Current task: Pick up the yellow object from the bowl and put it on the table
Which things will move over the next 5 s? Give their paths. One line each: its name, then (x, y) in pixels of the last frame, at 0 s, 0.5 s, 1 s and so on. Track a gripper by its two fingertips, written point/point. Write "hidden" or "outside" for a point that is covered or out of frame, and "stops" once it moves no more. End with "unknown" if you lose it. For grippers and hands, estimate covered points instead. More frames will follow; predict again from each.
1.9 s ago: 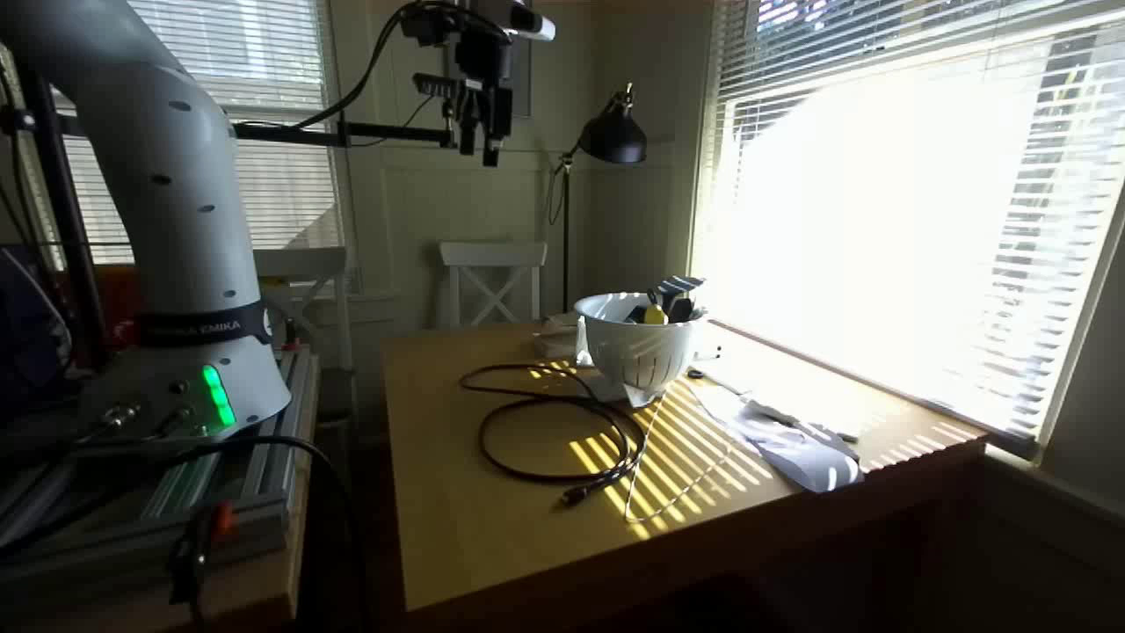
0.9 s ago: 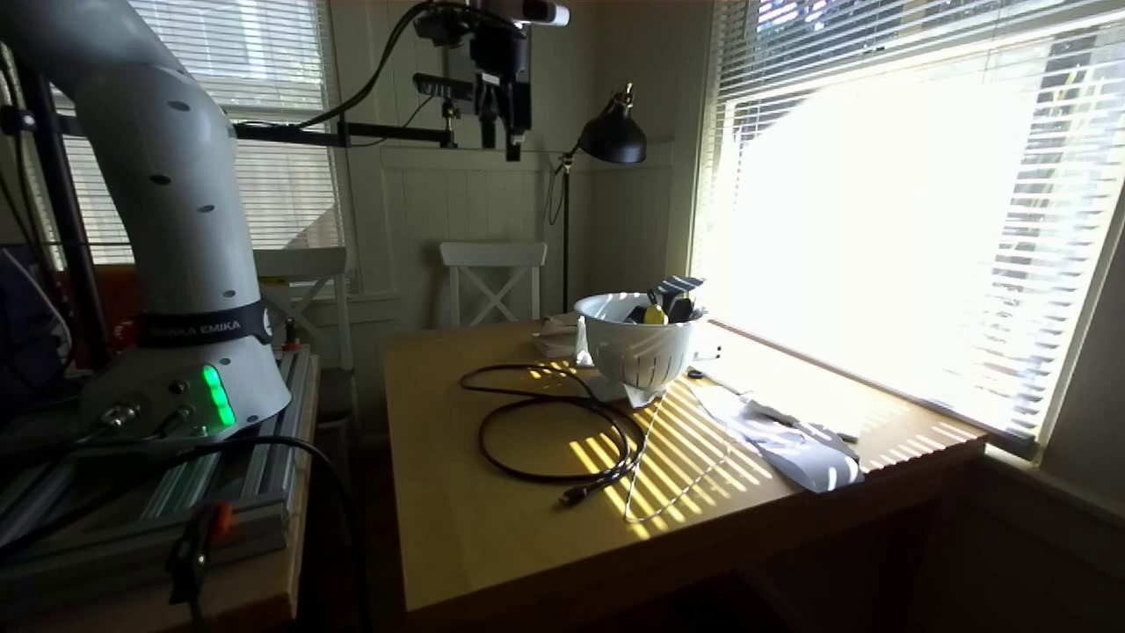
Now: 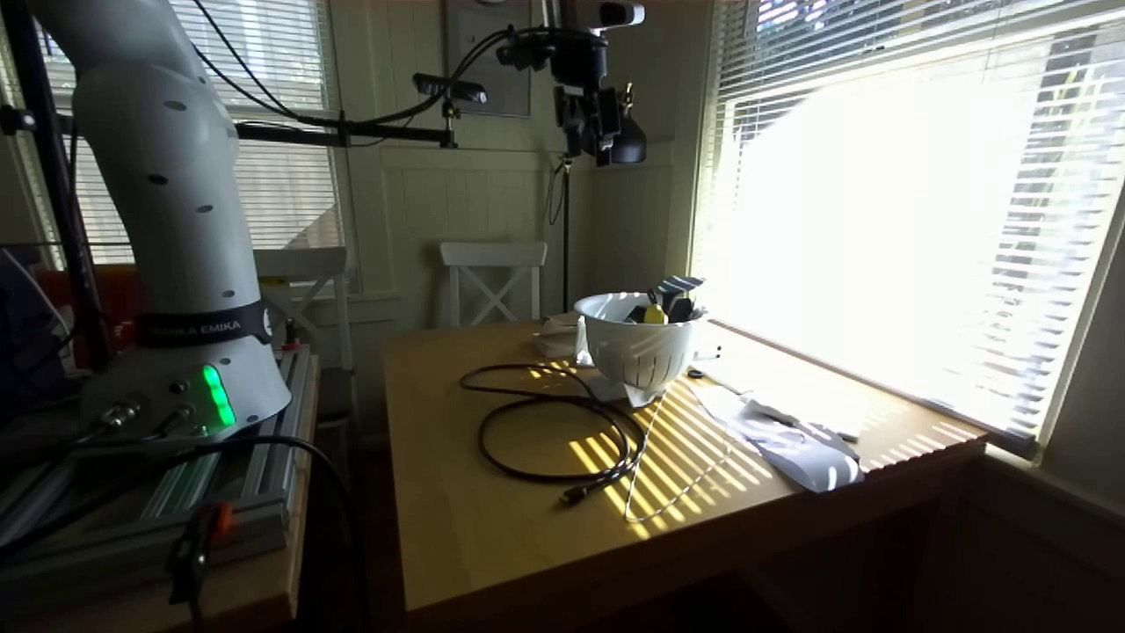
yellow banana-shaped pouch: (647, 341) (647, 341) (647, 341) (647, 341) (647, 341) (647, 341) (647, 341) (647, 341) (647, 341) (644, 315) (641, 279)
black robot gripper: (603, 165)/(573, 156) (632, 182)/(601, 174) (658, 216)/(626, 208) (674, 261)/(643, 252) (676, 272)/(647, 262) (678, 283)/(652, 273) (676, 293)/(654, 284) (671, 302)/(653, 294) (666, 311)/(652, 305) (656, 280)/(646, 276) (645, 235)/(637, 232)

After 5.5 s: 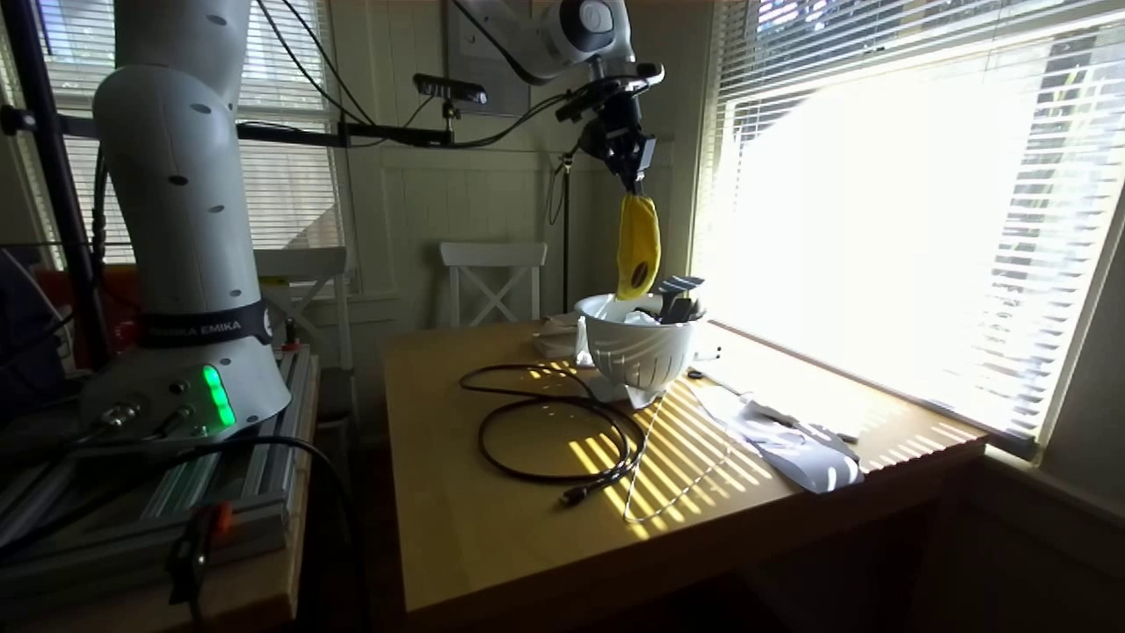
yellow banana-shaped pouch: (638, 246) (599, 256) (570, 248) (545, 242) (547, 280) (513, 295) (502, 313) (473, 330) (463, 345) (482, 358) (494, 366)
black robot gripper: (635, 193)/(629, 192) (580, 207)/(575, 205) (555, 200)/(550, 198) (535, 194)/(530, 193) (543, 231)/(536, 229) (518, 246)/(513, 244) (509, 263)/(504, 261) (489, 282)/(483, 279) (489, 304)/(484, 301) (524, 319)/(512, 312) (547, 320)/(526, 308)

